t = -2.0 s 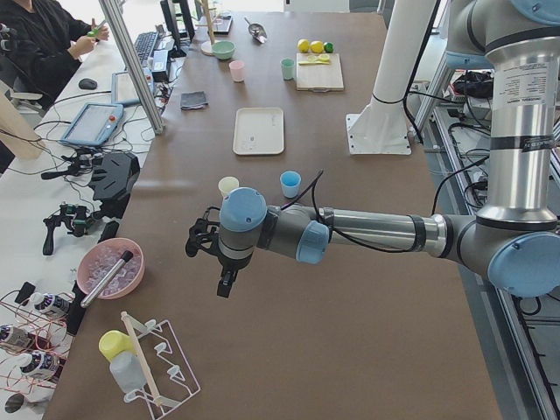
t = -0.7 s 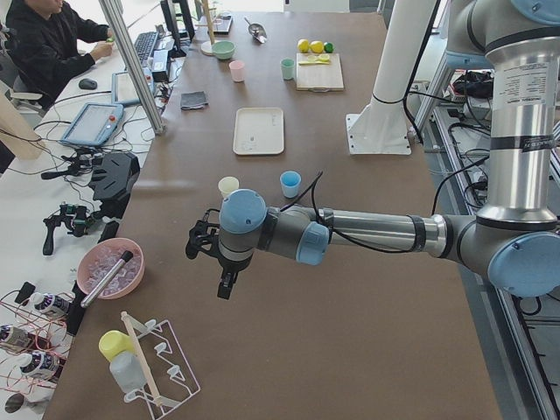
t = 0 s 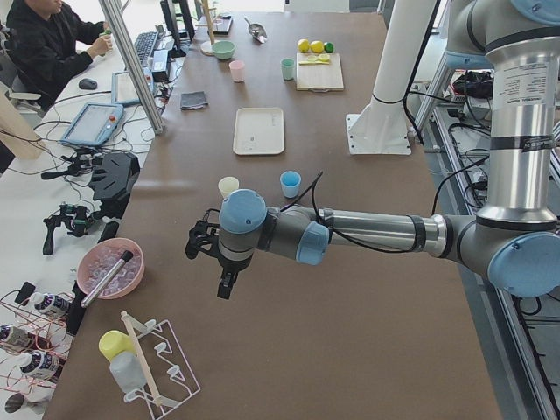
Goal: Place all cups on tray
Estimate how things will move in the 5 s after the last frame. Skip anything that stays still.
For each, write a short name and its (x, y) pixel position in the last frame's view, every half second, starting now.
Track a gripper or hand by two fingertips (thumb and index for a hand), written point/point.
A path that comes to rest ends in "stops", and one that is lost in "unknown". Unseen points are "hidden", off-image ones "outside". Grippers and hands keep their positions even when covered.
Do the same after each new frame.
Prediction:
hand on the left: (105, 37)/(110, 36) (106, 38)/(112, 38) (107, 40)/(113, 40) (107, 41)/(114, 42) (104, 39)/(112, 41) (101, 37)/(109, 39) (99, 35)/(108, 38) (100, 35)/(108, 38) (104, 38)/(111, 41) (111, 45)/(117, 47) (113, 46)/(119, 49)
robot's left gripper: (226, 292)/(236, 261) (226, 292)/(236, 262) (227, 295)/(237, 264) (228, 297)/(237, 266) (228, 300)/(238, 269) (229, 300)/(238, 269) (223, 288)/(234, 258) (214, 264)/(229, 237) (210, 255)/(223, 228) stops
robot's right gripper: (287, 6)/outside (287, 6)/outside (286, 6)/outside (286, 6)/outside (286, 6)/outside (286, 6)/outside (283, 5)/outside (276, 7)/(274, 1) (270, 18)/(268, 12) (269, 32)/(266, 27) (275, 51)/(273, 45)

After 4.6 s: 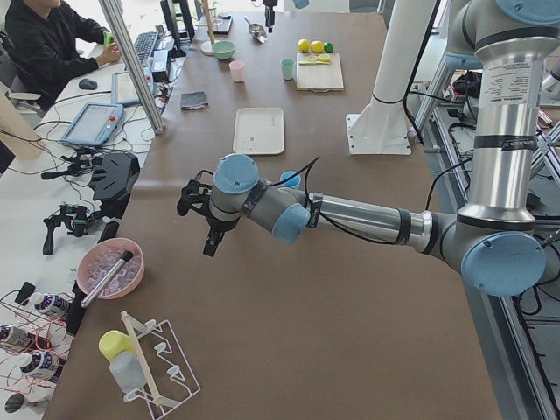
green cup: (288, 69) (288, 69) (288, 69) (288, 69) (288, 69) (288, 69) (284, 67) (278, 63) (272, 61) (269, 67) (265, 73)
robot's left gripper: (211, 251)/(222, 223) (211, 251)/(222, 224) (218, 246)/(227, 219) (230, 230)/(236, 205) (237, 223)/(243, 198) (242, 213)/(248, 189) (242, 210)/(248, 187) (245, 206)/(250, 183) (262, 195)/(267, 173) (277, 193)/(281, 173) (281, 196)/(285, 178)
robot's right gripper: (270, 35)/(267, 29) (276, 52)/(275, 46) (284, 59)/(283, 52) (285, 61)/(285, 54) (288, 68)/(287, 60) (287, 71)/(287, 66) (285, 64)/(285, 64) (277, 56)/(277, 56) (271, 62)/(271, 62) (266, 68)/(266, 68) (265, 72)/(265, 72)

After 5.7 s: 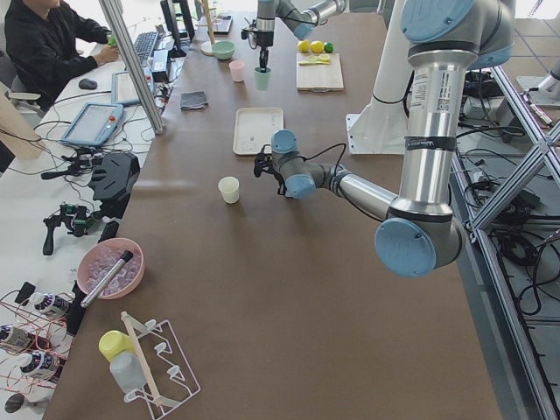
blue cup: (291, 184) (283, 166) (275, 149) (266, 134) (264, 128) (264, 129) (265, 133) stops
green cup: (263, 79) (263, 86) (263, 91) hidden hidden hidden hidden hidden hidden hidden (269, 111)
robot's left gripper: (283, 192)/(284, 187) (285, 175)/(285, 174) (273, 154)/(273, 153) (267, 142)/(267, 141) (263, 134)/(263, 133) (270, 134)/(270, 134) (268, 136)/(268, 136) (267, 140)/(267, 140) (267, 141)/(267, 126) (259, 136)/(261, 119) (244, 135)/(249, 117)
robot's right gripper: (262, 78)/(262, 78) (262, 81)/(262, 81) (264, 93)/(264, 93) (269, 108)/(269, 108) (266, 109)/(267, 105) (257, 89)/(260, 83) (247, 69)/(251, 62) (240, 53)/(242, 45) (236, 46)/(238, 37) (237, 55)/(238, 46) (239, 64)/(240, 55)

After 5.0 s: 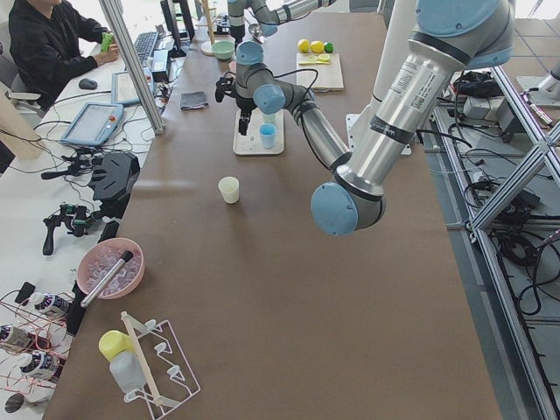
pink cup: (237, 71) (238, 71) (238, 70) (239, 69) (237, 63) (235, 57) (239, 65) (248, 83) (249, 93) (248, 100) hidden
pale yellow cup: (229, 190) (229, 190) (229, 190) (229, 190) (229, 190) (229, 190) (230, 190) (230, 190) (227, 172) (224, 154) (233, 146)
robot's left gripper: (244, 135)/(249, 117) (228, 150)/(237, 132) (220, 178)/(232, 160) (215, 193)/(227, 175) (212, 202)/(222, 184) (224, 199)/(232, 181) (222, 201)/(230, 184) (224, 200)/(227, 192) (222, 183)/(223, 182) (220, 160)/(220, 159) (230, 148)/(230, 147)
robot's right gripper: (239, 64)/(240, 55) (240, 69)/(241, 61) (240, 69)/(240, 66) (240, 65)/(240, 65) (240, 54)/(240, 54) (238, 51)/(238, 51) (238, 57)/(238, 57) (248, 80)/(249, 79) (252, 89)/(252, 89) (248, 97)/(248, 97) (246, 104)/(246, 103)

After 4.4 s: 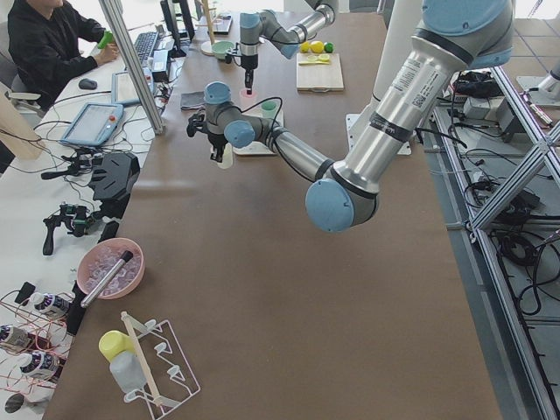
pink cup: (248, 100) hidden hidden hidden hidden hidden hidden hidden hidden (245, 111) (245, 111)
pale yellow cup: (223, 155) (231, 147) (240, 140) (247, 133) stops
robot's left gripper: (220, 162)/(220, 162) (228, 149)/(228, 148) (236, 143)/(236, 143) (244, 139)/(244, 138) (246, 136)/(246, 135) (241, 138)/(243, 128) (228, 142)/(235, 127) (211, 162)/(219, 146) (197, 199)/(208, 181) (190, 244)/(204, 222) (200, 277)/(213, 250)
robot's right gripper: (249, 96)/(249, 96) (246, 103)/(246, 103) (245, 105)/(246, 101) (237, 91)/(241, 84) (232, 81)/(235, 75) (226, 63)/(228, 57) (228, 54)/(230, 48) (234, 40)/(234, 32) (251, 28)/(250, 20) (269, 21)/(268, 14) (282, 17)/(280, 10)

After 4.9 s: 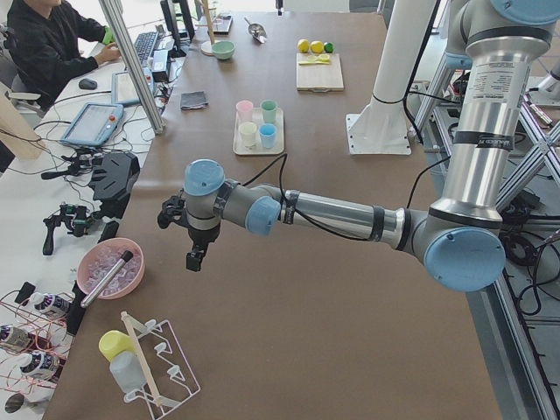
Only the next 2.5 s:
hand on the left: (112, 45)/(119, 49) (108, 44)/(116, 48) (103, 42)/(113, 47) stops
robot's left gripper: (197, 269)/(211, 243) (205, 286)/(216, 258) (215, 295)/(225, 266) (224, 299)/(232, 268) stops

